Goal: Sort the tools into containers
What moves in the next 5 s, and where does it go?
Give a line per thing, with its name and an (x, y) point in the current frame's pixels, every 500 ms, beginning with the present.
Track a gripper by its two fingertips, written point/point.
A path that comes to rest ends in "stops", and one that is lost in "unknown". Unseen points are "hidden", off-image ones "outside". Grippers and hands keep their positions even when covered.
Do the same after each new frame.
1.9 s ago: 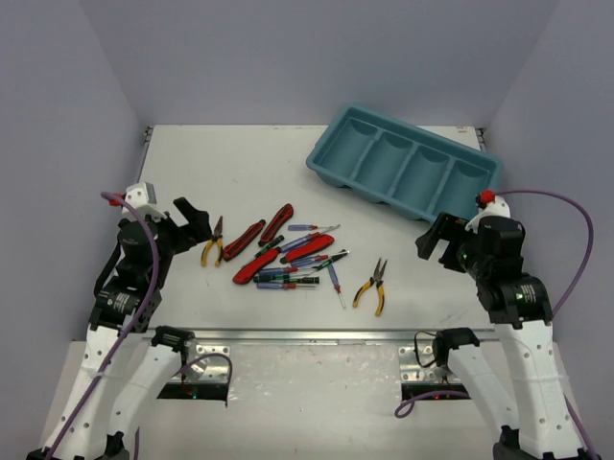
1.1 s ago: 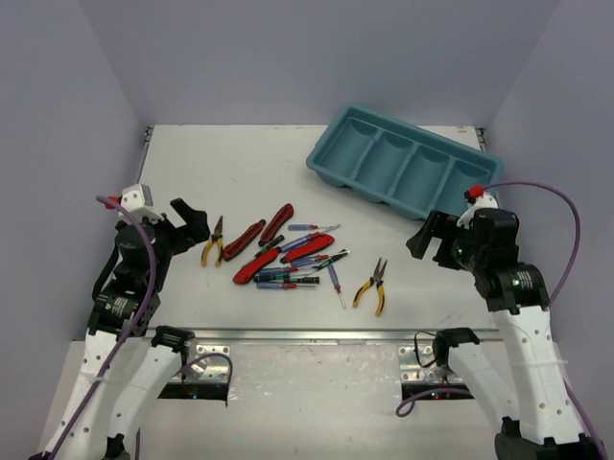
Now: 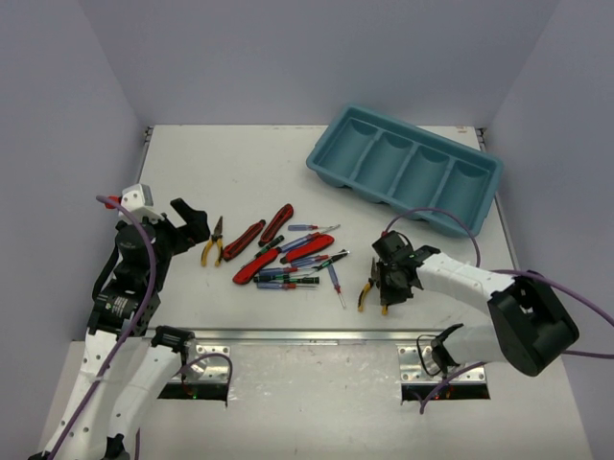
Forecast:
yellow-handled pliers: (373, 286) (377, 269) (434, 207) (452, 191) (457, 200) hidden hidden hidden hidden (458, 203) (458, 203)
yellow-handled pliers: (214, 243) (214, 243) (214, 243) (214, 243) (214, 243) (214, 243) (213, 243) (208, 238) (224, 224) (274, 224) (305, 229)
robot's left gripper: (168, 225)/(204, 214) (168, 225)/(204, 214) (170, 224)/(205, 214) (180, 225)/(215, 216) (188, 228)/(222, 220) (181, 253)/(210, 239) (191, 261)/(208, 251) (200, 257)/(201, 256) (200, 245)/(201, 245) (253, 229)/(254, 229) (282, 233)/(283, 233)
robot's right gripper: (383, 304)/(385, 304) (388, 292)/(388, 292) (440, 225)/(441, 225) (467, 204)/(467, 204) (460, 187)/(482, 195) (399, 201)/(422, 205) (387, 210)/(408, 212) (383, 211)/(402, 212) (361, 216)/(378, 215) (317, 217)/(331, 221) (298, 222)/(306, 227)

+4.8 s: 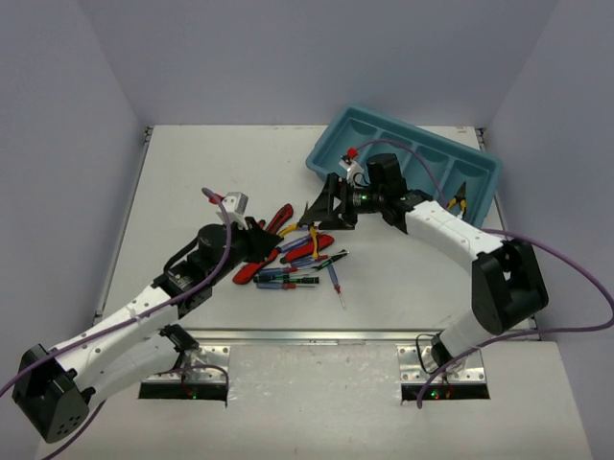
yellow-handled pliers: (302, 230) (311, 227) (423, 202) (456, 203) stops
blue and red screwdriver: (336, 284) (336, 284) (336, 284) (336, 284) (336, 284) (336, 284) (336, 284) (346, 274) (383, 223) (416, 174) (415, 185)
robot's left gripper: (276, 235)/(277, 235) (283, 235)/(293, 238) (252, 223)/(286, 222) (236, 242)/(271, 247) (230, 242)/(266, 245) (202, 237)/(240, 234) (207, 237)/(245, 236) (208, 237)/(246, 236) (208, 236)/(245, 236) (206, 236)/(243, 235) (202, 236)/(240, 234)
robot's right gripper: (303, 220)/(317, 227) (300, 224)/(301, 225) (409, 194)/(412, 195) (467, 187)/(470, 189) (451, 174)/(483, 187) (331, 245)/(363, 237) (329, 274)/(342, 269) (337, 282)/(338, 282) (393, 210)/(393, 210) (423, 154)/(432, 159) (375, 165)/(393, 164)

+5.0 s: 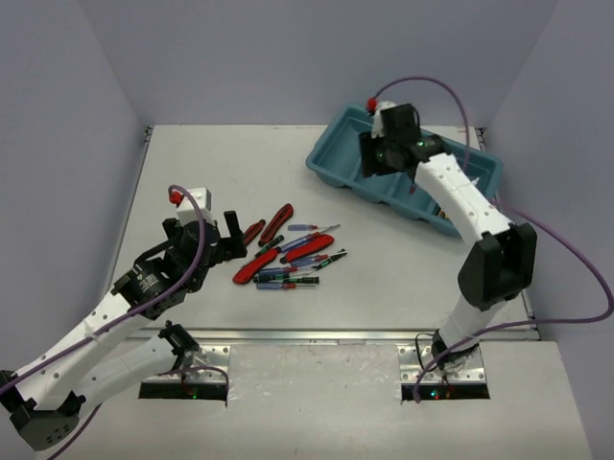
blue and red screwdriver: (308, 227) (308, 227) (308, 226) (319, 210) (383, 176) (425, 173) (422, 186) stops
blue and red screwdriver: (306, 239) (306, 239) (306, 239) (308, 240) (310, 241) (310, 241) (310, 241) (312, 241) (323, 230) (385, 179) (427, 165)
robot's left gripper: (200, 236)/(238, 233) (175, 235)/(212, 226) stops
robot's right gripper: (364, 171)/(379, 168) (303, 234)/(307, 228) (296, 228)/(300, 221) (311, 216)/(311, 215) (397, 137)/(399, 137) (417, 146)/(440, 157) (325, 181)/(336, 174) (296, 243)/(299, 232) (305, 236)/(307, 231) (347, 166)/(351, 164) (437, 150)/(442, 152)

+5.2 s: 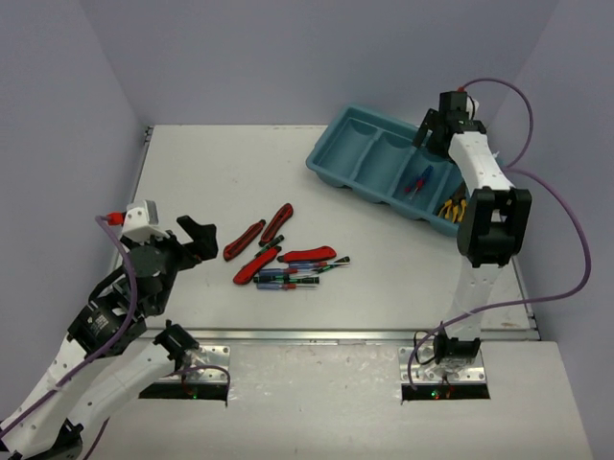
blue and red screwdriver: (315, 264) (315, 264) (315, 264) (315, 264) (315, 263) (314, 261) (320, 238) (409, 184) (423, 182) (419, 187) (418, 187)
robot's left gripper: (177, 234)/(214, 226) (176, 234)/(213, 225) (171, 234)/(207, 224) (172, 234)/(209, 225) (175, 234)/(212, 226) (175, 234)/(212, 226) (176, 234)/(213, 226) (176, 234)/(213, 226) (175, 234)/(212, 226) (171, 235)/(208, 225) (160, 238)/(196, 226)
robot's right gripper: (422, 146)/(451, 159) (319, 185)/(340, 173) (305, 275)/(309, 265) (310, 270)/(313, 263) (309, 265)/(311, 259) (309, 262)/(310, 258) (308, 240)/(310, 236) (429, 156)/(433, 158) (428, 147)/(445, 159) (316, 181)/(333, 172) (283, 270)/(285, 261)

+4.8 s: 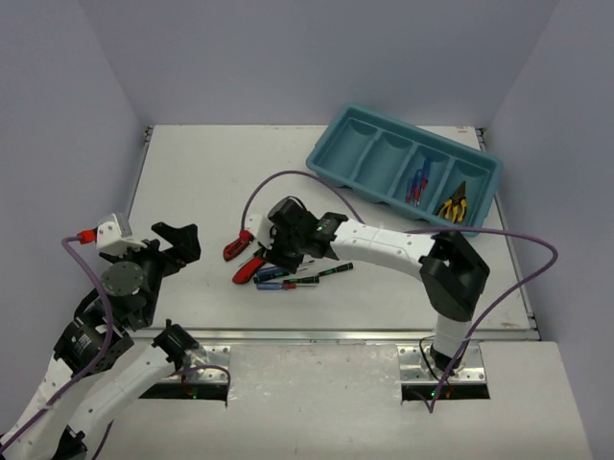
blue and red screwdriver: (283, 267) (283, 266) (283, 265) (284, 258) (370, 193) (424, 177) (424, 187) stops
blue and red screwdriver: (283, 286) (283, 286) (283, 286) (283, 286) (283, 286) (283, 286) (283, 286) (283, 286) hidden (280, 289) (313, 249)
robot's left gripper: (159, 238)/(195, 225) (160, 238)/(196, 226) (160, 238)/(196, 226) (161, 238)/(196, 226) (161, 238)/(196, 226) (160, 238)/(196, 226) (157, 239)/(193, 226) (141, 246)/(172, 229) stops
robot's right gripper: (279, 266)/(284, 251) (285, 267)/(286, 260) (283, 266)/(284, 260) (285, 261)/(285, 257) (372, 165)/(376, 164) (420, 164)/(439, 177) (313, 216)/(334, 201) (284, 282)/(287, 269) (279, 294)/(282, 282) (271, 288)/(271, 284) (268, 280)/(269, 278)

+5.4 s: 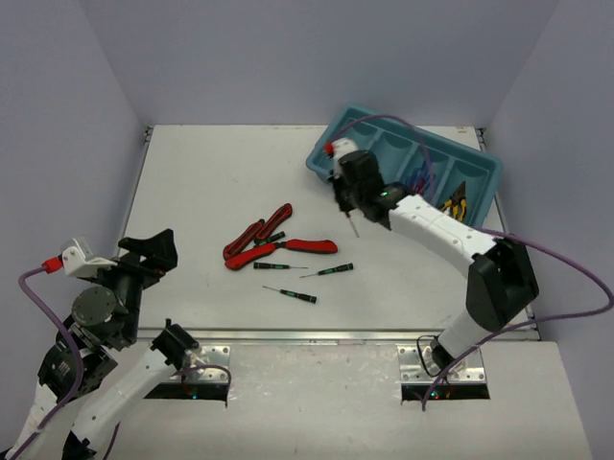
blue and red screwdriver: (345, 209) (413, 184) (431, 180) stops
black and green precision screwdriver: (293, 294) (290, 300) (287, 308) (282, 315) (276, 322) (267, 335) (263, 341) (263, 341) (263, 341) (266, 330) (272, 285)
robot's right gripper: (338, 197)/(340, 196) (433, 159)/(438, 162) (361, 164)/(390, 165) (293, 294)/(307, 282) (279, 318)/(289, 307) (279, 315)/(289, 306) (270, 326)/(274, 320) (274, 341)/(275, 335) (276, 343)/(277, 339) (277, 340)/(278, 337) (306, 230)/(309, 229)

